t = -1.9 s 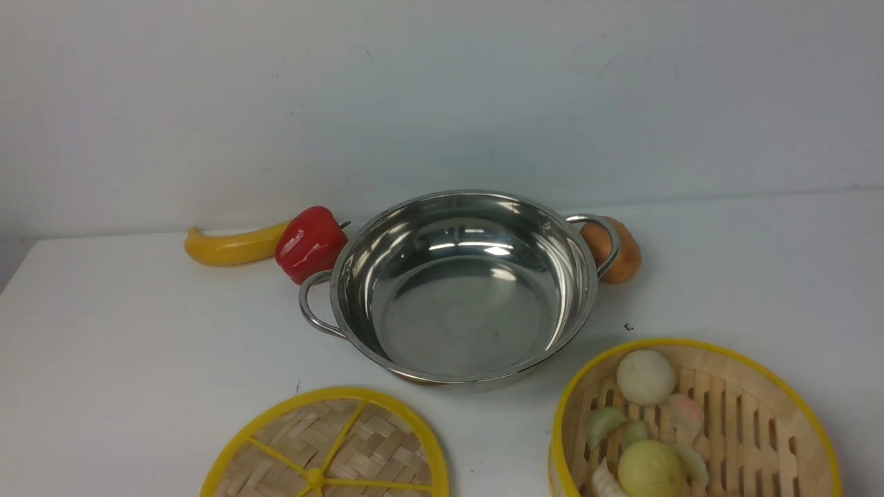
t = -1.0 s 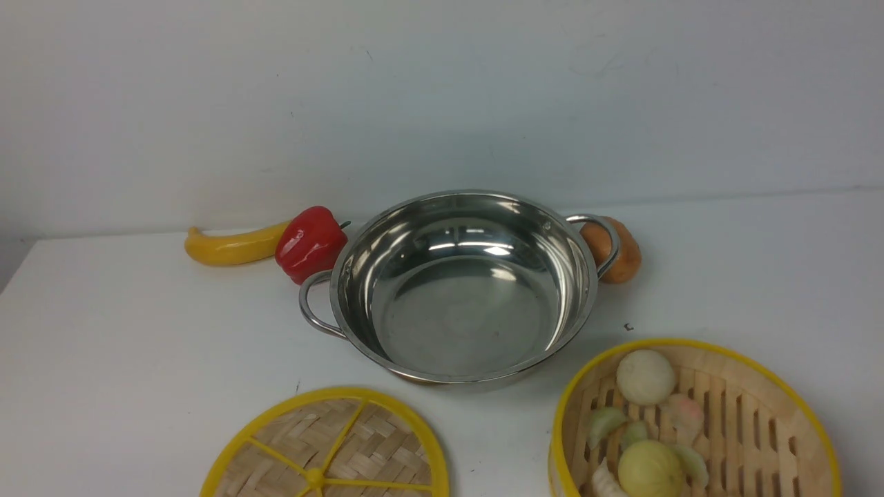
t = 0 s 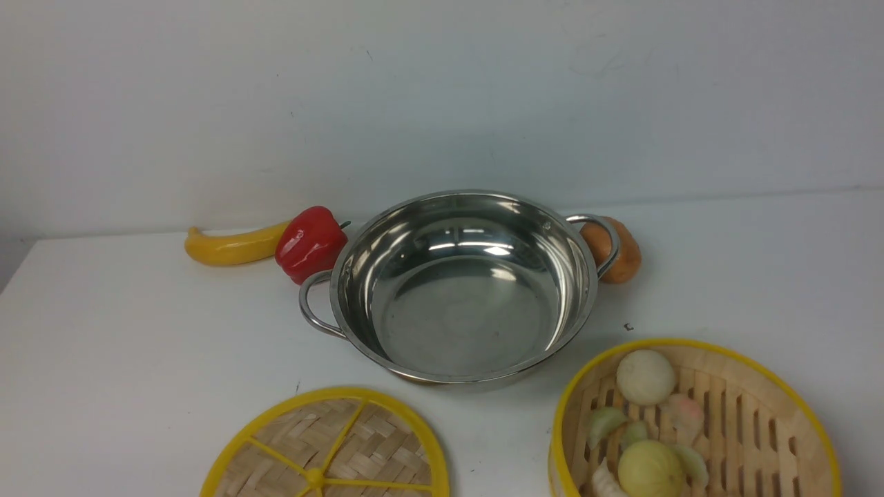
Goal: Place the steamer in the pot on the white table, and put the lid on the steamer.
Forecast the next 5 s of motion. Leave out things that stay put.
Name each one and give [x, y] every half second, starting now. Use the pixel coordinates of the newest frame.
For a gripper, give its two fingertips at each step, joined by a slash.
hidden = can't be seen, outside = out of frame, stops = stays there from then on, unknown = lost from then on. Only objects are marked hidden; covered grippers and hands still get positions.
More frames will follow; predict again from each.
robot's right gripper: outside outside outside outside outside outside outside outside [871, 410]/outside [837, 442]/[872, 433] [810, 431]/[844, 422]

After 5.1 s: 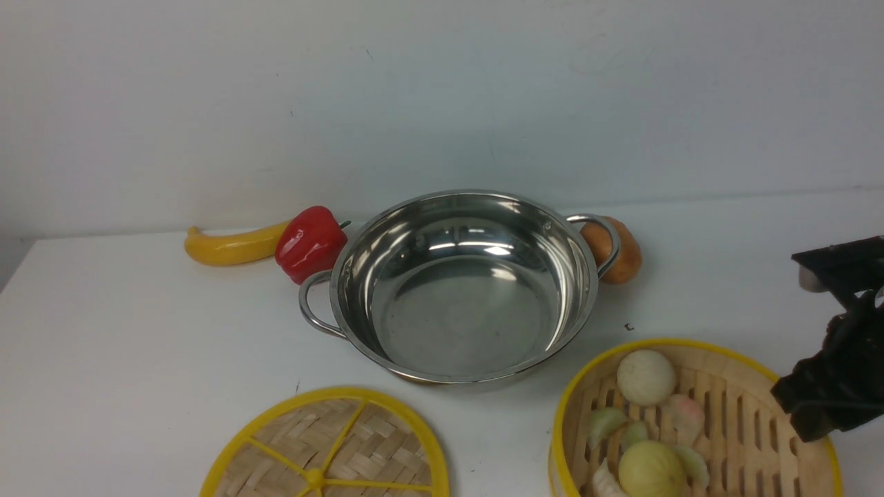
yellow-rimmed bamboo steamer with buns: [695, 453] [695, 453] [699, 453] [728, 474] [720, 403] [689, 335] [646, 291] [539, 257] [481, 196] [475, 231] [477, 262]
robot's right gripper: [807, 430]/[840, 421] [797, 448]/[829, 440] [806, 446]/[820, 442] [826, 445]/[832, 443] [819, 364]/[825, 362] [793, 290]/[799, 288] [750, 249]/[755, 247] [632, 212]/[638, 210] [570, 165]/[574, 163] [554, 197]/[558, 195] [554, 225]/[558, 224]

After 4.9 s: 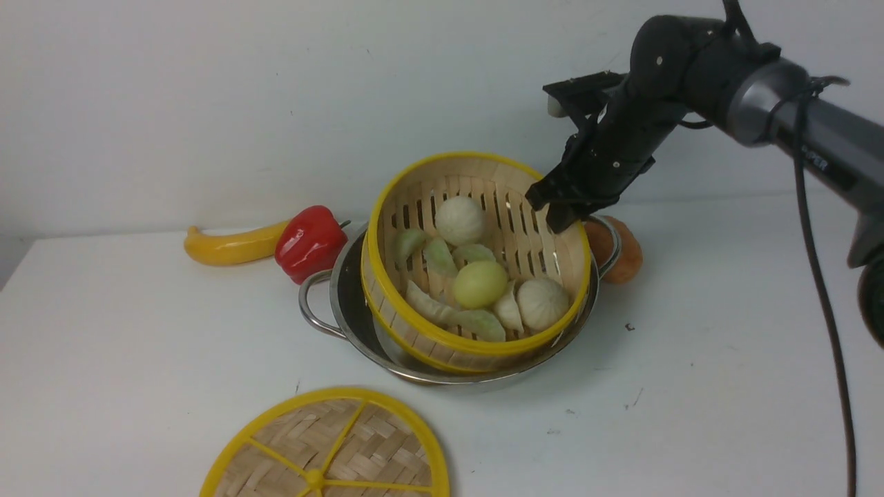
yellow-rimmed bamboo steamer with buns: [477, 262] [478, 262] [477, 272] [470, 287] stops
robot's right gripper: [553, 224]/[557, 222] [554, 225]/[558, 224] [552, 236]/[556, 234] [536, 238]/[554, 231] [512, 215]/[535, 209] [526, 228]/[541, 223] [521, 191]/[540, 184] [556, 136]/[567, 132] outside outside outside

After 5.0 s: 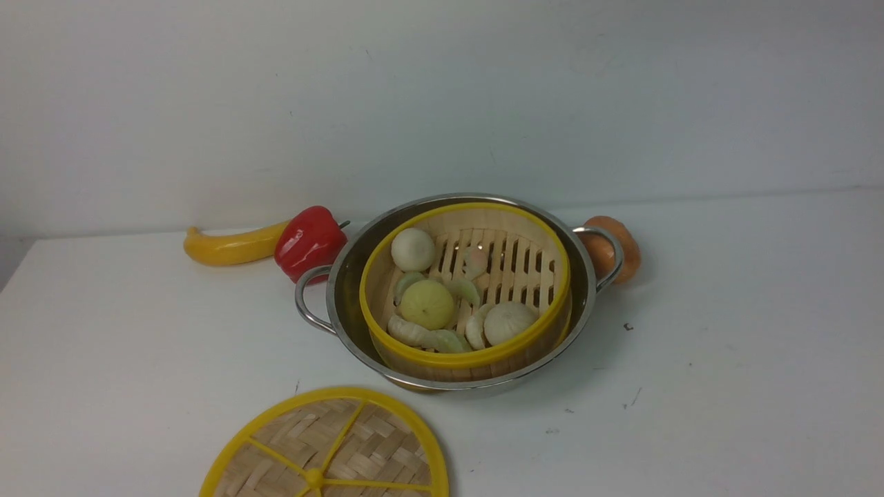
robot's left gripper: outside outside outside outside outside outside outside [29, 481]/[64, 479] outside/[16, 437] outside [256, 414]/[281, 428]

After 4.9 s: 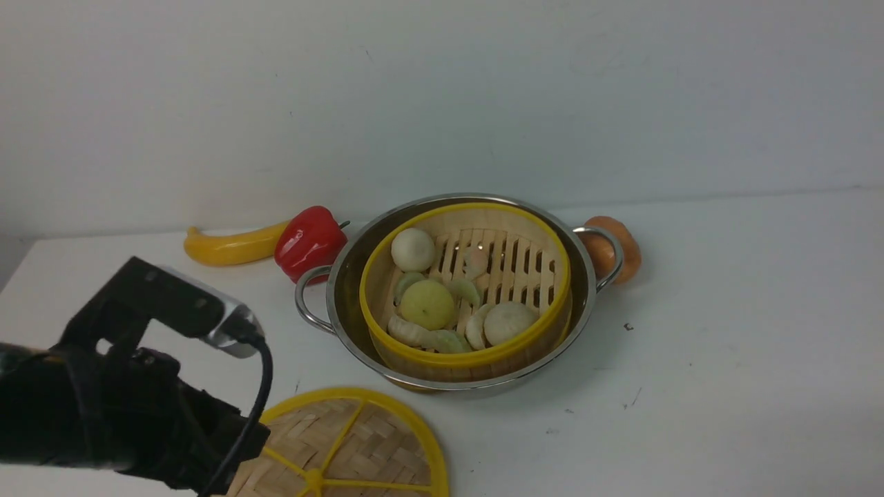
yellow-rimmed woven lid: [322, 482] [322, 482] [322, 482] [322, 481] [276, 485] [225, 415] [294, 283] [397, 252] [446, 254] [457, 268] [461, 272]
robot's left gripper: [238, 413]/[262, 425] [295, 427]/[321, 444] [302, 454]/[330, 474] [317, 462]/[341, 478] [309, 496]/outside [210, 413]/[222, 420] [328, 186]/[340, 193] [437, 189]/[447, 195] [453, 222]/[462, 229] [462, 229]/[471, 235] [467, 232]/[476, 239]

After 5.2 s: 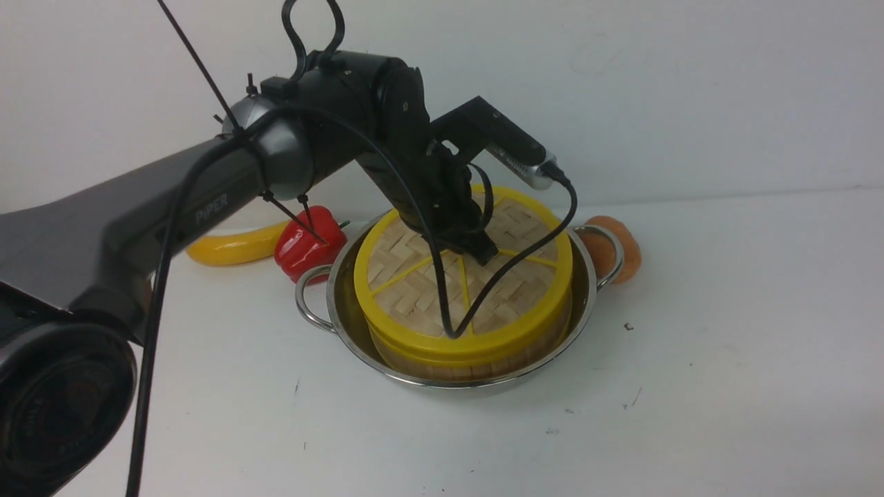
robot's left gripper: [469, 231]/[478, 238] [417, 188]/[463, 227] outside outside outside [30, 378]/[69, 382] outside outside stops

